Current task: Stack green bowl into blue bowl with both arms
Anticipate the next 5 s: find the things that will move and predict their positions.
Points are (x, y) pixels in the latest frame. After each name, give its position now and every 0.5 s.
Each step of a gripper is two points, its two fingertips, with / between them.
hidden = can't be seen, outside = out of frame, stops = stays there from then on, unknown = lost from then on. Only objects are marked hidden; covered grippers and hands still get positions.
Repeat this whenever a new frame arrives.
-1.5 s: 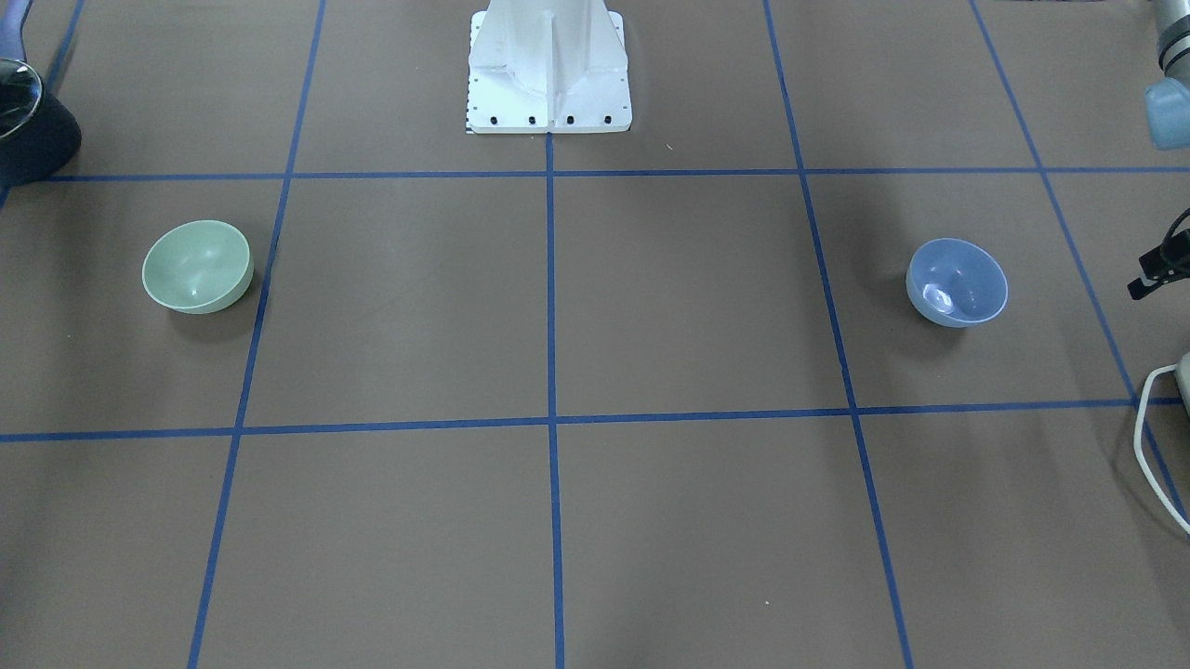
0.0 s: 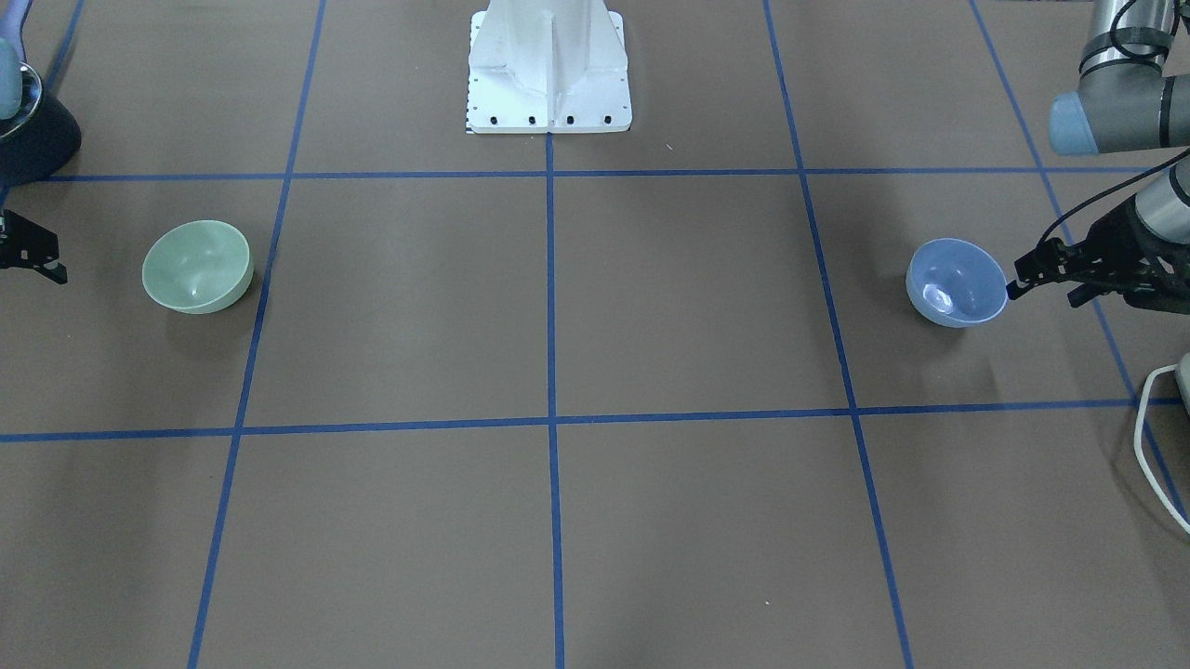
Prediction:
blue bowl: (956, 282) (956, 282) (956, 282) (947, 284) (914, 290) (880, 296) (823, 300) (694, 298) (627, 299) (598, 303) (569, 306)
robot's left gripper: (1068, 304)/(1010, 295) (1056, 290)/(1001, 280) (1044, 285)/(995, 276) (1013, 283)/(973, 276) (992, 285)/(979, 283) (962, 291)/(960, 291) (855, 299)/(853, 299) (722, 288)/(719, 289) (642, 291)/(640, 291) (616, 295)/(613, 295) (611, 297)/(608, 298)
robot's right gripper: (62, 279)/outside (105, 283)/(29, 310) (135, 277)/(65, 308) (174, 269)/(110, 300) (185, 269)/(121, 300) (188, 270)/(124, 301) (190, 271)/(127, 302) (187, 282)/(130, 312) (184, 289)/(137, 313) (178, 295)/(152, 309) (170, 300)/(162, 305)

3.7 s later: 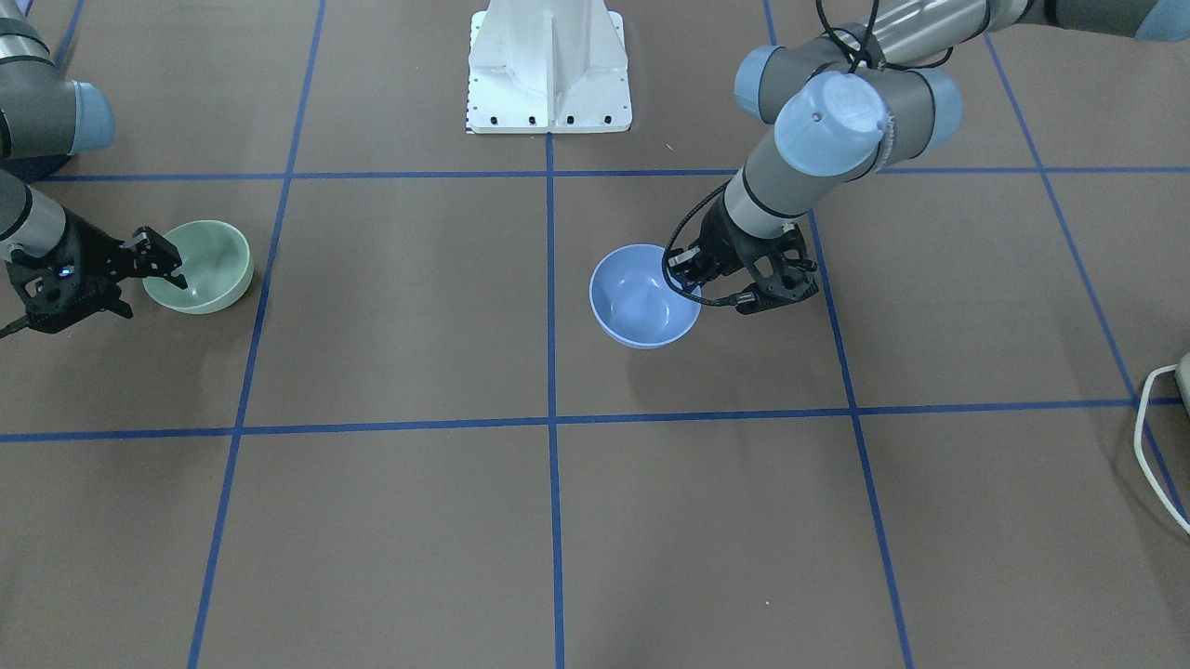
green bowl: (197, 268) (199, 268) (201, 269) (205, 271) (214, 275) (225, 279) (254, 289) (341, 287) (452, 280) (562, 273) (567, 285)
blue bowl: (645, 297) (616, 301) (587, 304) (565, 307) stops
robot's left gripper: (690, 286)/(687, 287) (624, 292)/(622, 293) (613, 296)/(611, 296) (609, 297)/(606, 298) (623, 293)/(583, 297) (669, 310)/(607, 316) (760, 342)/(697, 346) (896, 373)/(829, 368) (995, 382)/(924, 369) (1014, 382)/(944, 369) (1019, 385)/(948, 373)
robot's right gripper: (186, 286)/(133, 313) (181, 292)/(145, 311) (172, 299)/(160, 306) (170, 300)/(162, 305) (170, 302)/(167, 304) (184, 305)/(180, 307) (196, 316)/(193, 318) (320, 312)/(316, 313) (467, 287)/(463, 288) (518, 291)/(514, 292) (523, 305)/(520, 306)

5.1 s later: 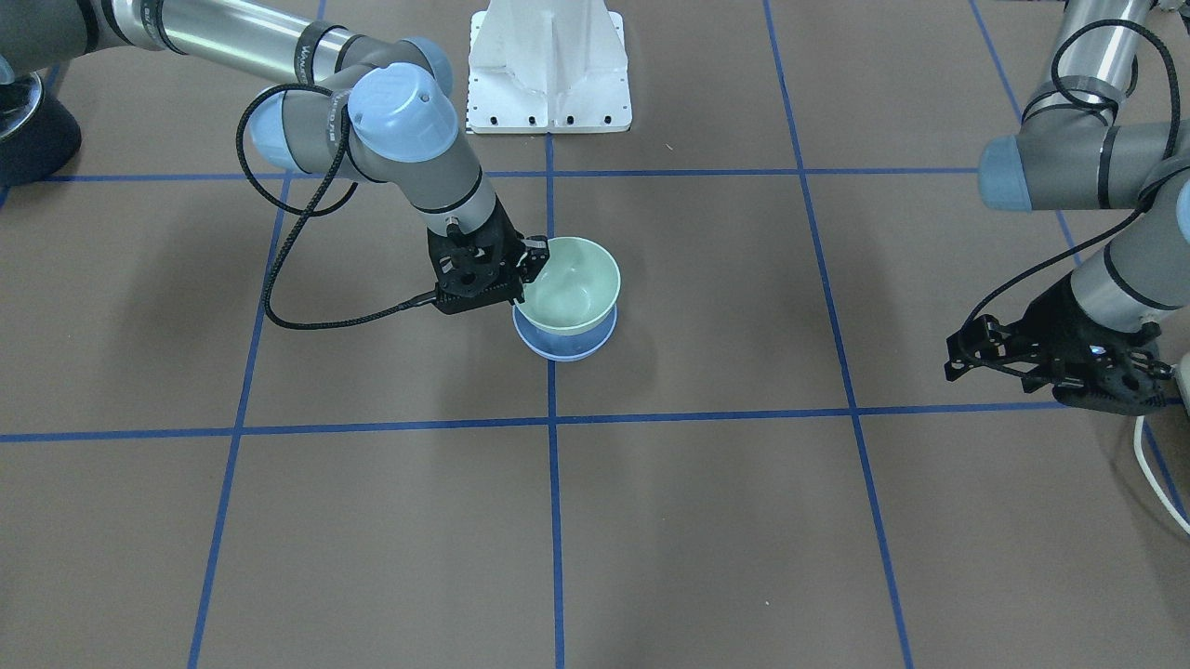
green bowl: (567, 286) (566, 292) (566, 298) (565, 304) stops
robot's left gripper: (1019, 385)/(948, 373) (1020, 386)/(948, 374) (1019, 386)/(947, 374) (1018, 386)/(946, 373) (1017, 385)/(946, 373) (1018, 385)/(946, 373) (1017, 385)/(946, 373) (1034, 389)/(962, 377) (1161, 388)/(1080, 375) outside outside
robot's right gripper: (523, 305)/(519, 306) (518, 313)/(514, 314) (516, 321)/(512, 321) (519, 319)/(515, 320) (522, 317)/(515, 319) (542, 311)/(485, 324) (517, 333)/(445, 351) (371, 353)/(306, 377) (193, 389)/(121, 413) outside outside

